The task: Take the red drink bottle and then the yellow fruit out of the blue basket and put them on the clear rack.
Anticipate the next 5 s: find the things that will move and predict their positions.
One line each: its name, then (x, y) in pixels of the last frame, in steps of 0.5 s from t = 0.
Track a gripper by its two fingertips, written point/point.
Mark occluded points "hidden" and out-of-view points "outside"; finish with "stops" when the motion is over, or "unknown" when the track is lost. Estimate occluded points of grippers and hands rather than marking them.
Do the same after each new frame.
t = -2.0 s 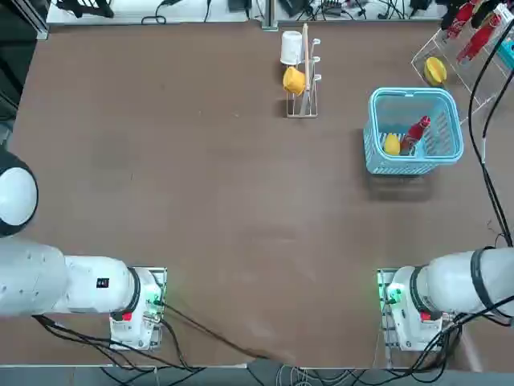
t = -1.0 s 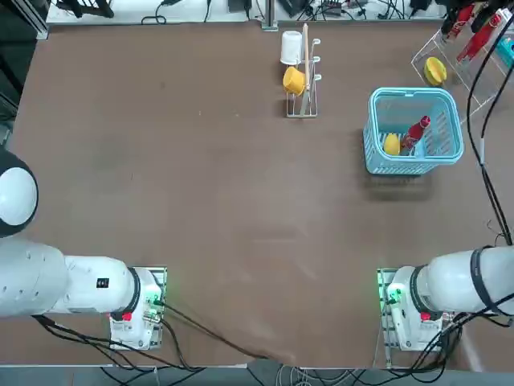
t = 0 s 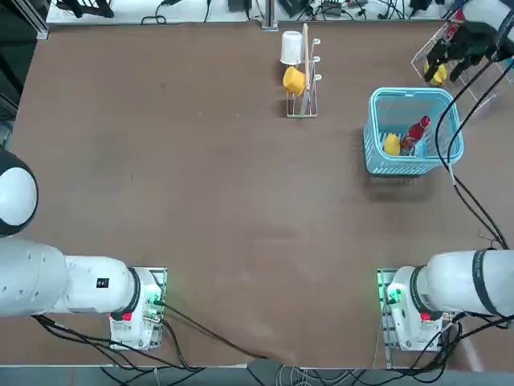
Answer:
red drink bottle: (414, 135) (414, 135) (414, 135) (414, 135) (414, 135) (414, 135) (414, 135) (414, 135) (415, 134) (422, 121) (446, 86)
right gripper: (426, 80)/(452, 80) (422, 93)/(446, 93) (419, 104)/(442, 105) (416, 114)/(438, 114) (413, 119)/(435, 120) (413, 124)/(432, 124) (415, 126)/(429, 126) (415, 126)/(429, 126) (416, 125)/(429, 125) (425, 110)/(438, 110) (453, 70)/(468, 71)

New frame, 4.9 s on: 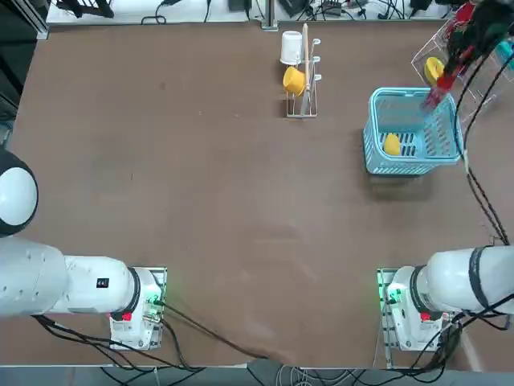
red drink bottle: (439, 90) (468, 76) (487, 66) (497, 61) (500, 62) (497, 67) stops
right gripper: (446, 74)/(460, 75) (475, 58)/(490, 59) (490, 50)/(504, 51) outside outside outside outside outside outside (484, 24)/(512, 19) (437, 68)/(462, 64)

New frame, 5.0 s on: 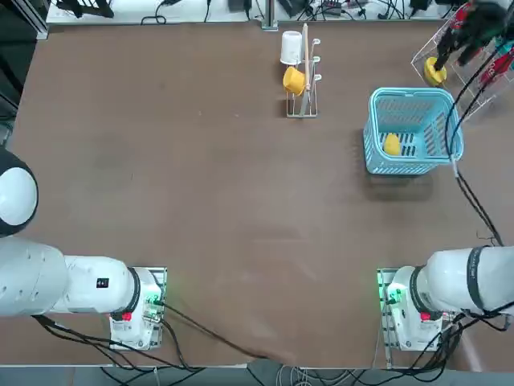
right gripper: (437, 68)/(462, 64) (421, 90)/(445, 87) (406, 112)/(428, 109) (394, 135)/(414, 132) (383, 140)/(403, 140) (381, 142)/(402, 142) (381, 144)/(401, 143) (381, 145)/(400, 145) stops

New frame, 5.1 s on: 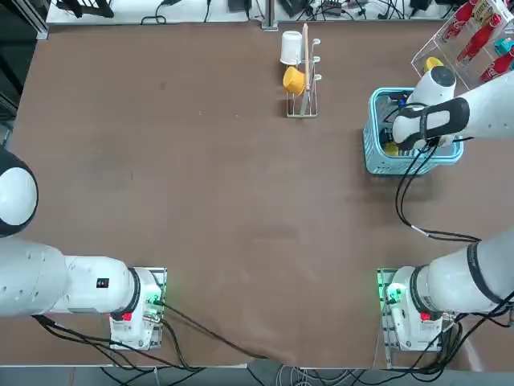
yellow fruit: (392, 145) (392, 145) (396, 138) (400, 131) (425, 99) (451, 74) (456, 74) (457, 80) (457, 85) (458, 90) (458, 94)
right gripper: (382, 148)/(400, 148) (383, 148)/(400, 148) (386, 139)/(405, 138) (390, 130)/(410, 129) (413, 98)/(436, 94) (436, 75)/(462, 68) (443, 76)/(467, 69) (444, 82)/(467, 75) (445, 88)/(467, 81) (446, 93)/(467, 86) (447, 97)/(467, 90)

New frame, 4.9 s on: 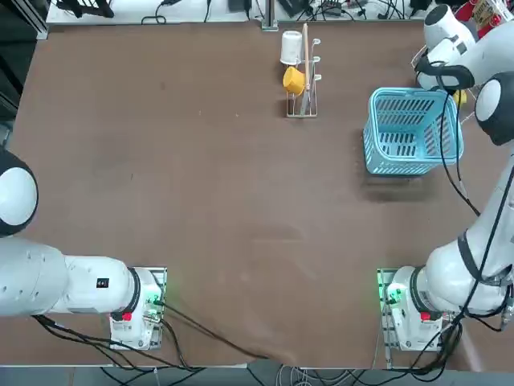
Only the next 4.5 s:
right gripper: (447, 96)/(467, 90) (447, 97)/(468, 90) (444, 91)/(470, 84) (442, 71)/(467, 61) (449, 51)/(471, 43) (454, 31)/(482, 22) (461, 20)/(490, 14) (462, 17)/(491, 12) (456, 22)/(486, 17) (451, 27)/(481, 22)

